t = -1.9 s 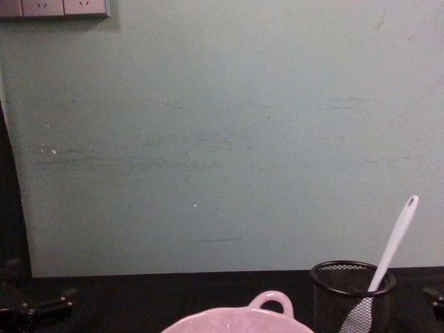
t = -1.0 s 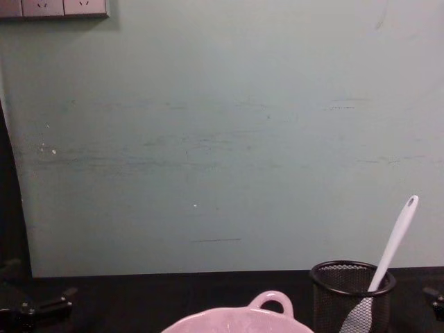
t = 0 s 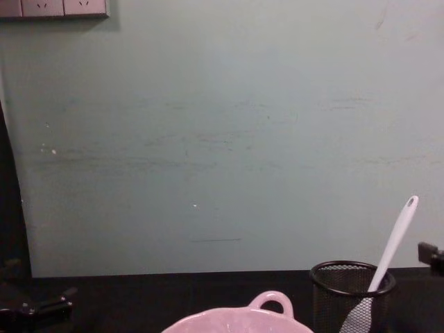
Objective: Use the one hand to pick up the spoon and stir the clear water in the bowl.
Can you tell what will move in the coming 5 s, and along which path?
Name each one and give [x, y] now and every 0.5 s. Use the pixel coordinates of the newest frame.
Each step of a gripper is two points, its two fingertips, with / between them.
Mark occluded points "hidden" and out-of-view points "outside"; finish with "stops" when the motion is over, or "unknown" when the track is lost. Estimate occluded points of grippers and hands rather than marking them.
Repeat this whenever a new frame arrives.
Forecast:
white silicone spatula: [377, 278] [377, 278] [377, 278] [377, 278] [377, 278] [377, 278] [376, 275] [373, 253] [371, 203] [358, 172] [324, 180]
robot's right gripper: [423, 249]/outside [405, 222]/outside [387, 222]/[430, 245] [371, 215]/[415, 238] [371, 216]/[412, 238] [380, 221]/[403, 233] [392, 226]/[397, 229] [389, 199]/[395, 201] [378, 137]/[384, 137] [372, 103]/[377, 103] [351, 84]/[356, 84]

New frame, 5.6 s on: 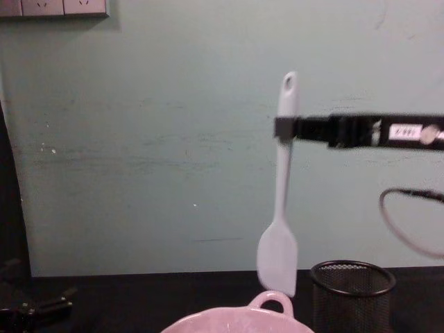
white silicone spatula: [281, 190] [255, 229] [242, 250] [229, 272] [238, 290] [219, 307] [204, 291] [232, 279] [230, 296] [195, 298] [211, 273]
robot's right gripper: [278, 129]/[282, 128] [246, 187]/[250, 184] [222, 207]/[226, 204] [217, 227]/[222, 223] [234, 236]/[239, 232] [214, 253]/[219, 249] [196, 237]/[202, 233] [222, 226]/[228, 223] [225, 241]/[230, 238] [190, 241]/[196, 238] [199, 221]/[206, 217]

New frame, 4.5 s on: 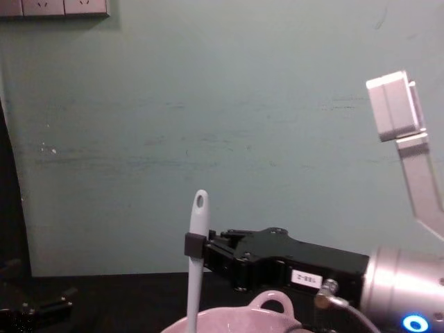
white silicone spatula: [194, 300] [208, 273] [251, 273] [234, 294] [216, 293] [231, 272] [225, 284] [215, 301] [203, 297] [218, 279] [243, 281]
robot's right gripper: [190, 241]/[196, 238] [198, 221]/[204, 218] [238, 222]/[243, 219] [224, 239]/[230, 235] [191, 238]/[197, 234] [216, 218]/[222, 215] [245, 224]/[250, 220] [220, 246]/[225, 242] [188, 240]/[195, 236] [208, 222]/[214, 219] [235, 229]/[241, 225]

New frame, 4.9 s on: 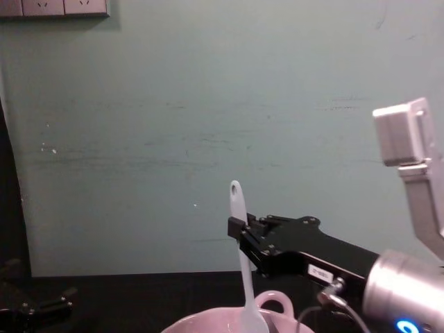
white silicone spatula: [247, 275] [228, 305] [198, 306] [199, 285] [239, 275] [250, 284] [262, 293] [271, 296] [277, 273] [294, 224] [339, 191]
robot's right gripper: [233, 224]/[239, 220] [221, 249]/[227, 245] [185, 247]/[191, 243] [188, 230]/[194, 227] [226, 223]/[232, 220] [235, 234]/[241, 231] [246, 240]/[251, 237] [261, 240]/[267, 237] [268, 224]/[274, 221] [286, 157]/[292, 157] [357, 124]/[363, 126]

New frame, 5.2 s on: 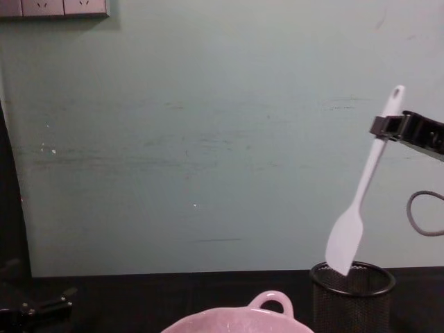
white silicone spatula: [363, 185] [374, 204] [372, 231] [376, 257] [378, 271] [377, 276] stops
robot's right gripper: [377, 125]/[384, 127] [393, 147]/[400, 151] [392, 174]/[398, 178] [397, 203]/[403, 207] [398, 221]/[405, 225] [399, 225]/[405, 229] [389, 219]/[411, 233] [374, 213]/[419, 237] [387, 222]/[438, 246] [440, 250]/outside outside

